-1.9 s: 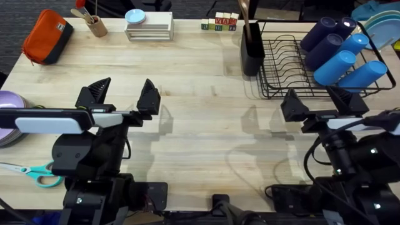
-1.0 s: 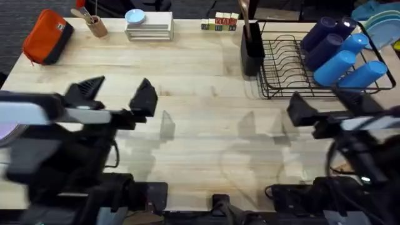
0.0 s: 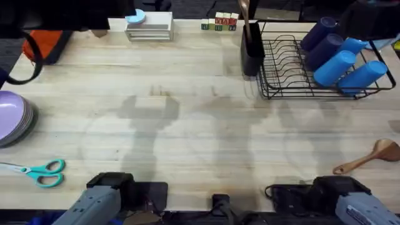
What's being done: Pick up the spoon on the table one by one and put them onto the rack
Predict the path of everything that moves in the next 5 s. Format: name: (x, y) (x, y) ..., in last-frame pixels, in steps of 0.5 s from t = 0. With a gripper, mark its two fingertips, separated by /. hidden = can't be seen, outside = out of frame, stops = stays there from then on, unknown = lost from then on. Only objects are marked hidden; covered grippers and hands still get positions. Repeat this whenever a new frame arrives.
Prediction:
right gripper: (359, 2)/(399, 1) outside outside outside outside outside (372, 134)/(399, 164) (377, 136)/(399, 169) (364, 136)/(386, 169) (358, 138)/(379, 170) (361, 142)/(375, 165)

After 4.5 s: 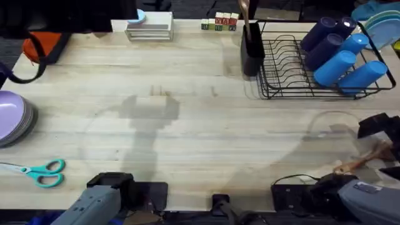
wooden spoon: (371, 157) (369, 155) (367, 153) (365, 151) (371, 134) (392, 112) (391, 38) (346, 33) (301, 28) (256, 22) (262, 26)
right gripper: (358, 138)/(379, 170) (361, 142)/(375, 165) (364, 146)/(372, 160) (367, 149)/(369, 155) (376, 129)/(377, 134) outside outside outside outside (252, 18)/(255, 22) (257, 25)/(259, 31)

